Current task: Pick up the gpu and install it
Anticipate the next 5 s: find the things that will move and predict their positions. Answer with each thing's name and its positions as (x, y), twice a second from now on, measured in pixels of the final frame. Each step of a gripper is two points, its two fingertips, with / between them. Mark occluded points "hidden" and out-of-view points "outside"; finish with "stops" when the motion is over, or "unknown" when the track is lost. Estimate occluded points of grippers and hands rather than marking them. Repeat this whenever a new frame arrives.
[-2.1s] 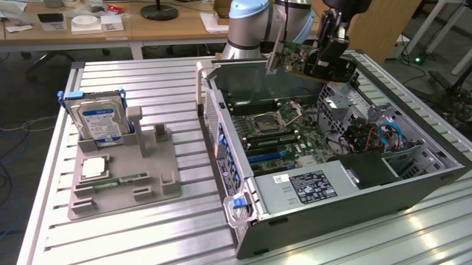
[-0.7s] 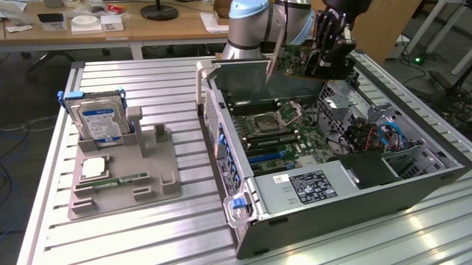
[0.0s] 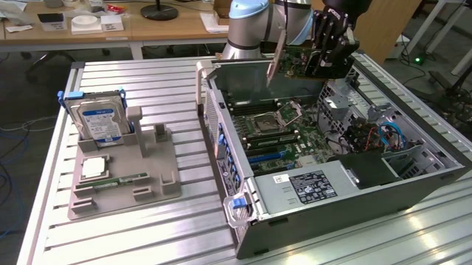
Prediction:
graphics card: (313, 63) (313, 63) (313, 64) (314, 64) (314, 65) (315, 67) (315, 68) (315, 69) (315, 70) stops

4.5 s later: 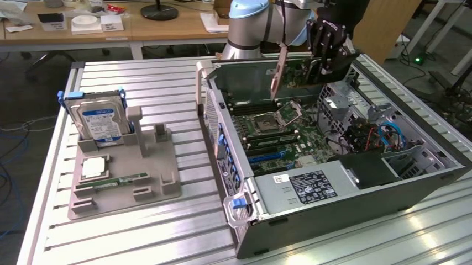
graphics card: (314, 71) (313, 73) (312, 74) (311, 76) (310, 78) (308, 81) (304, 84) (301, 88) (295, 93) (289, 98) (289, 105)
gripper: (314, 75)/(319, 81) (314, 76)/(318, 82) (313, 77)/(318, 82) (313, 79)/(317, 84) (311, 82)/(315, 88) (309, 86)/(313, 91) (307, 89)/(310, 94) (303, 92)/(307, 97) (300, 96)/(304, 101) (292, 100)/(296, 106) (291, 108)/(295, 114)

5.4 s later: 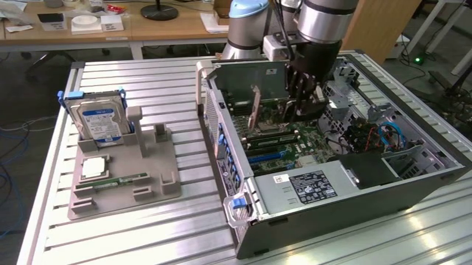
graphics card: (290, 110) (284, 115) (281, 118) (280, 121) (277, 124) (274, 127) (272, 132) (270, 136) stops
gripper: (291, 114)/(295, 120) (284, 118)/(288, 124) (283, 121)/(286, 127) (281, 124)/(284, 130) (280, 127)/(283, 133) (276, 130)/(279, 137) (275, 135)/(279, 141) (275, 139)/(278, 145) stops

